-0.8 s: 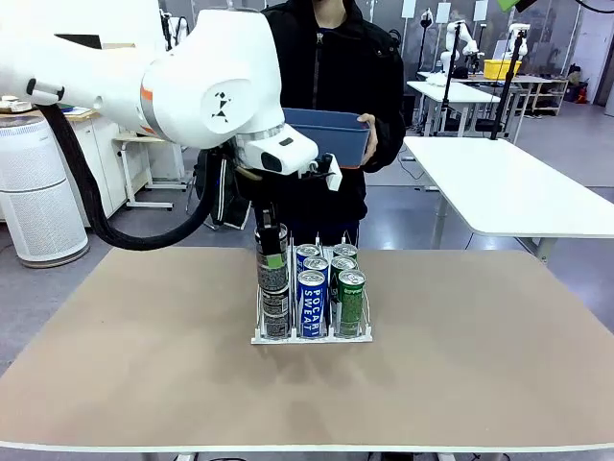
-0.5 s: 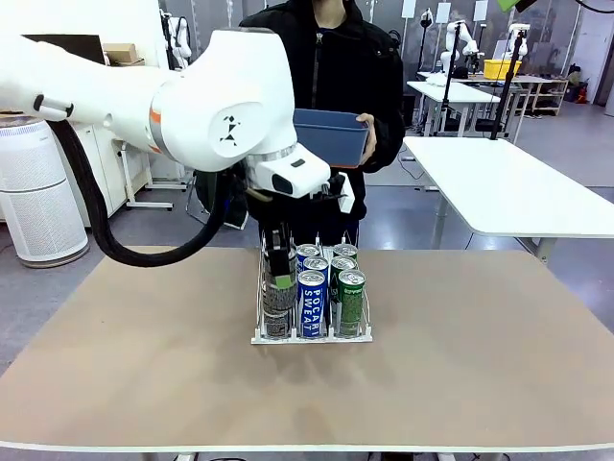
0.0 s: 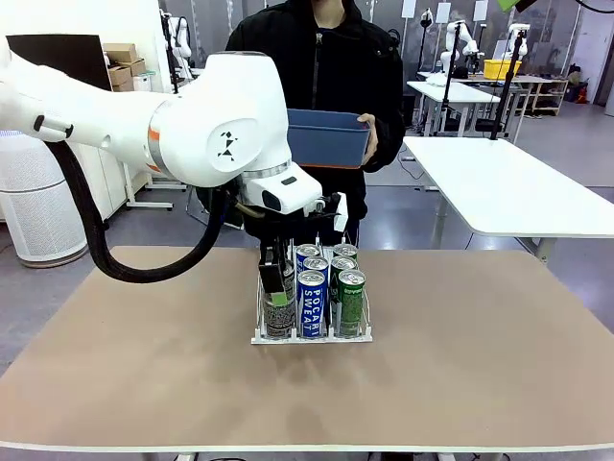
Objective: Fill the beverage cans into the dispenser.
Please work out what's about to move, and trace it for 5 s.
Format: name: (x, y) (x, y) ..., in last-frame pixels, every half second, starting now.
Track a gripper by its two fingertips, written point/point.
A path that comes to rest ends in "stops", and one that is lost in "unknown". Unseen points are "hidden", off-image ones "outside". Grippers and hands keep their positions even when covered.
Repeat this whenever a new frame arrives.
black beverage can: (276, 307) hidden hidden hidden hidden (280, 303) (280, 299) (280, 294) stops
black beverage can: hidden hidden hidden hidden hidden (278, 289) (278, 284) (278, 280) stops
robot's left gripper: (282, 302)/(285, 282) (282, 306)/(284, 285) (282, 314)/(283, 294) (280, 311)/(280, 290) (276, 309)/(275, 289) (276, 306)/(272, 288) (284, 301)/(278, 285) (286, 299)/(277, 284) (284, 304)/(275, 288) (286, 311)/(278, 295) (288, 313)/(275, 290)

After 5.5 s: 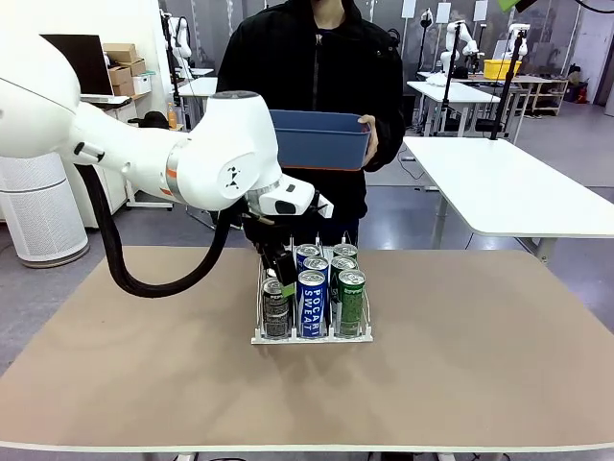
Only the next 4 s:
robot's left gripper: (289, 296)/(273, 270) (289, 290)/(271, 264) (289, 287)/(271, 260) (290, 288)/(271, 262) (285, 264)/(268, 239) (207, 183)/(203, 156) (165, 86)/(164, 62) (148, 24)/(136, 7) (147, 11)/outside

